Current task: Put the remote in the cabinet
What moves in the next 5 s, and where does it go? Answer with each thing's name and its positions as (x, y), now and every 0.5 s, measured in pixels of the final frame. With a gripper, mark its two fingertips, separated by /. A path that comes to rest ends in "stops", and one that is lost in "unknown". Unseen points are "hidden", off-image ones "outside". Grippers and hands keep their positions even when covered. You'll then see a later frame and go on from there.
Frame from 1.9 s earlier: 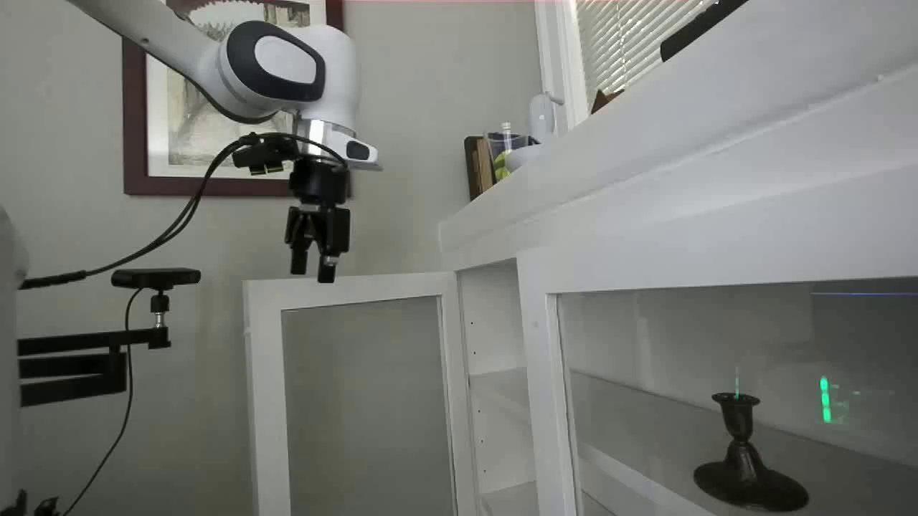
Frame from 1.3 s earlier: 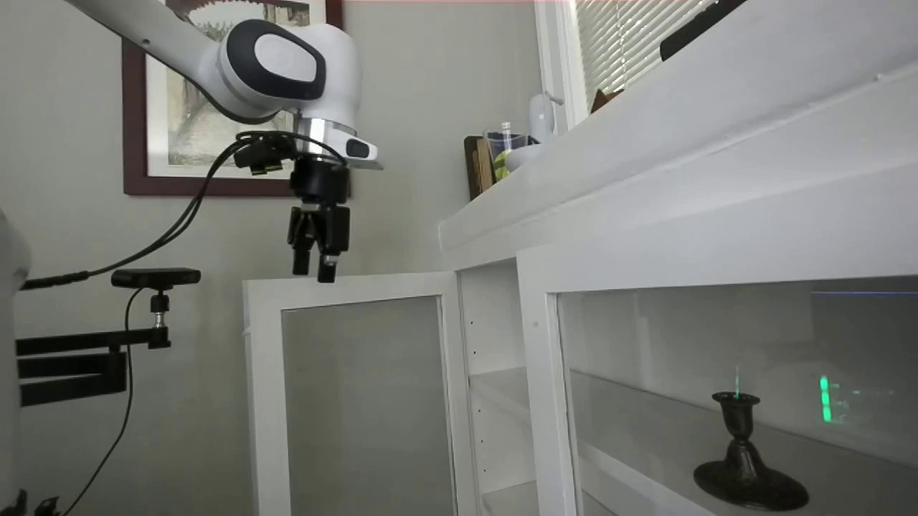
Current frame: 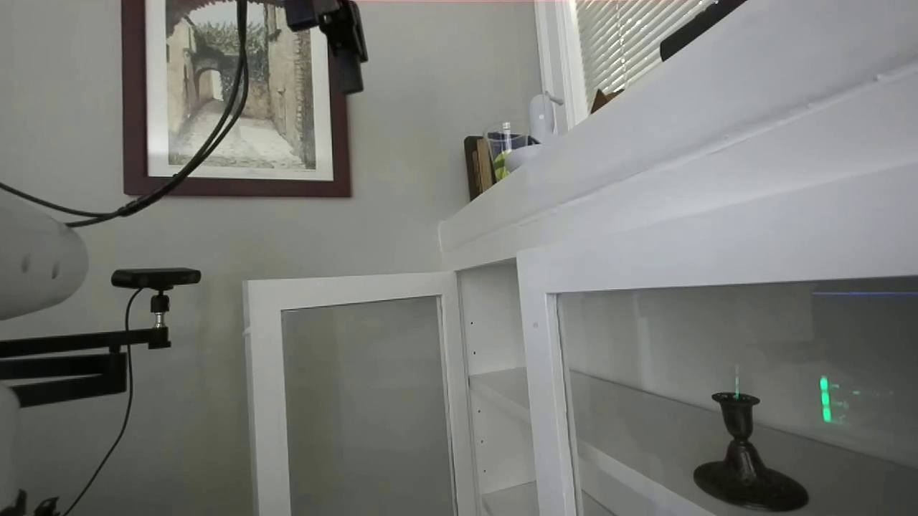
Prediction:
gripper: (306, 29)/(353, 90) outside outside outside outside outside outside outside outside outside outside

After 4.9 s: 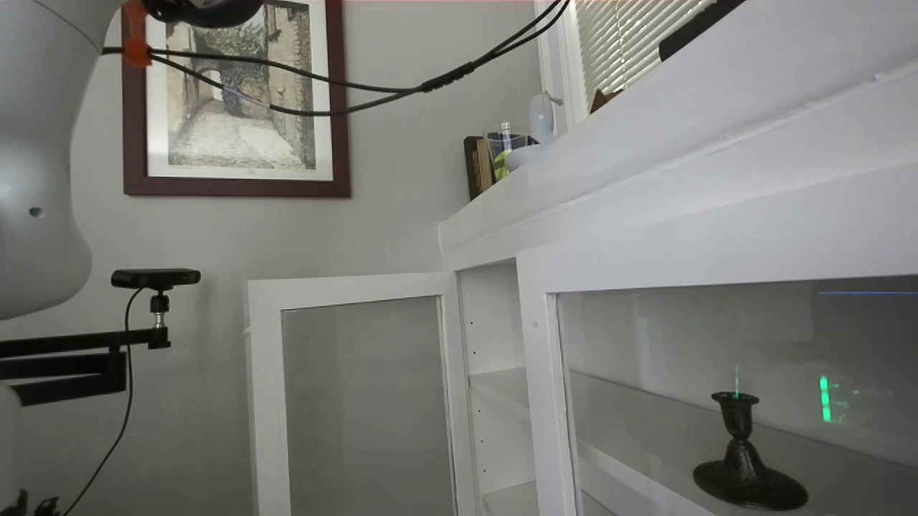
black remote control: (711, 22) (710, 22) (709, 22) (676, 22) (622, 23) (567, 24) (511, 48) (459, 74) (452, 109) (441, 148) (418, 199)
gripper: outside outside/(784, 7) (749, 6)/(779, 19) (733, 10)/(760, 23) outside (546, 36)/(566, 44) (475, 74)/(494, 83) (431, 83)/(452, 93) (429, 88)/(450, 99) (416, 161)/(436, 165) (394, 204)/(415, 206)

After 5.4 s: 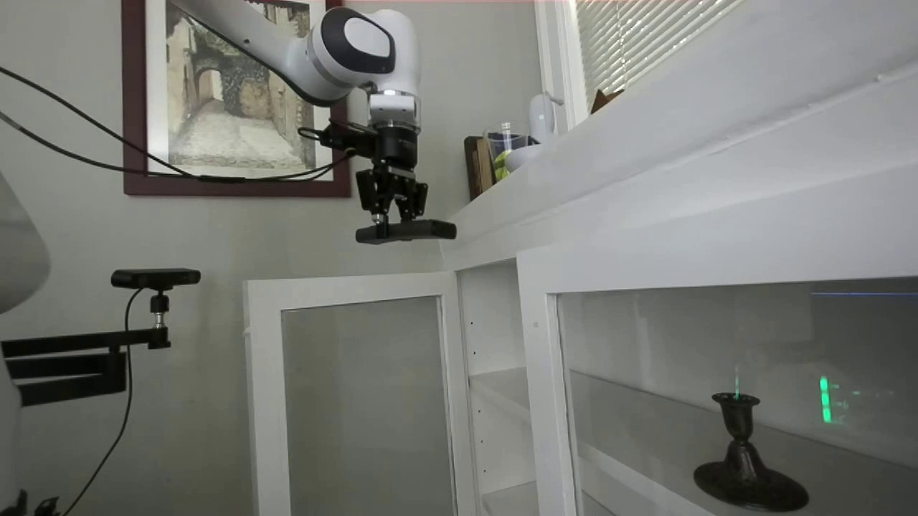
black remote control: (407, 232) (423, 257) (426, 273) (435, 294) (452, 314) (466, 326) (472, 332) (477, 335) (494, 342) (509, 345) (520, 352)
gripper: (385, 237)/(407, 238) (402, 268)/(424, 266) (402, 277)/(424, 274) (412, 302)/(435, 299) (430, 325)/(452, 319) (444, 342)/(462, 332) (455, 346)/(469, 333) (456, 348)/(470, 335) (479, 354)/(492, 340) (496, 358)/(506, 342) (505, 366)/(514, 349)

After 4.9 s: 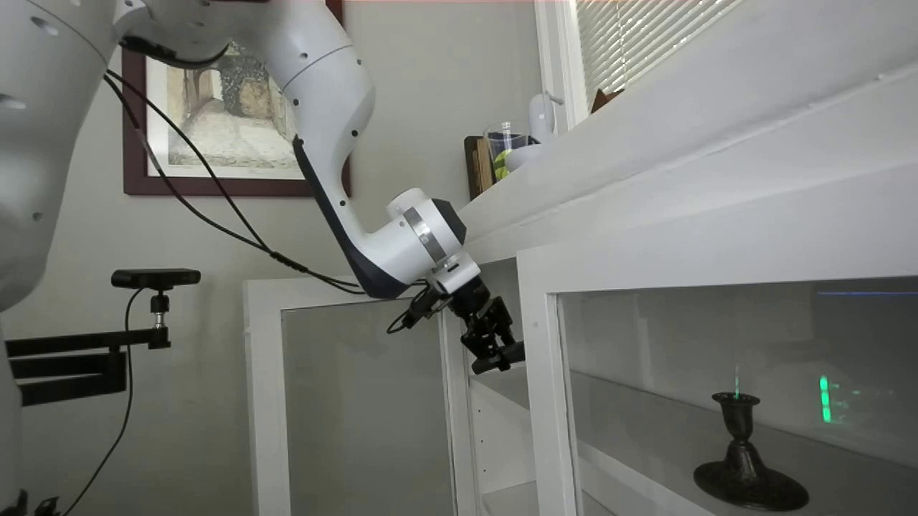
black remote control: (519, 351) (522, 356) (526, 360) (534, 368) (546, 355) (544, 365) (543, 376) (545, 382) (546, 388) (552, 386) (559, 384)
gripper: (504, 365)/(513, 348) (509, 370)/(517, 352) (512, 374)/(520, 356) (517, 381)/(525, 362) (534, 363)/(541, 343) (526, 376)/(533, 356) (526, 388)/(533, 368) (529, 386)/(537, 366) (528, 399)/(537, 378) (533, 399)/(541, 378) (542, 393)/(549, 372)

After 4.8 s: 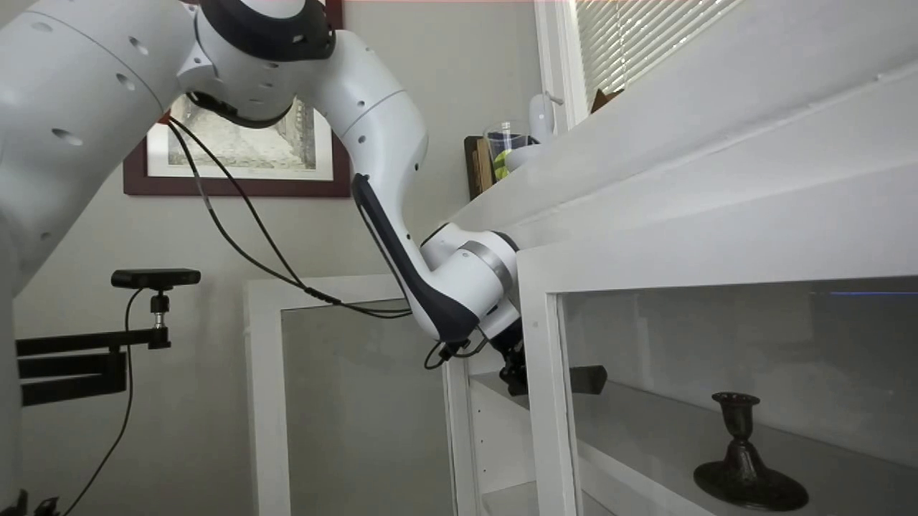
gripper: (541, 394)/(548, 373) (542, 395)/(550, 374) (542, 398)/(553, 377) (544, 391)/(555, 370) (541, 396)/(552, 375) (538, 401)/(549, 381) (529, 404)/(549, 369) (506, 407)/(527, 373) (488, 379)/(509, 347) (433, 370)/(452, 339) (388, 394)/(413, 363)

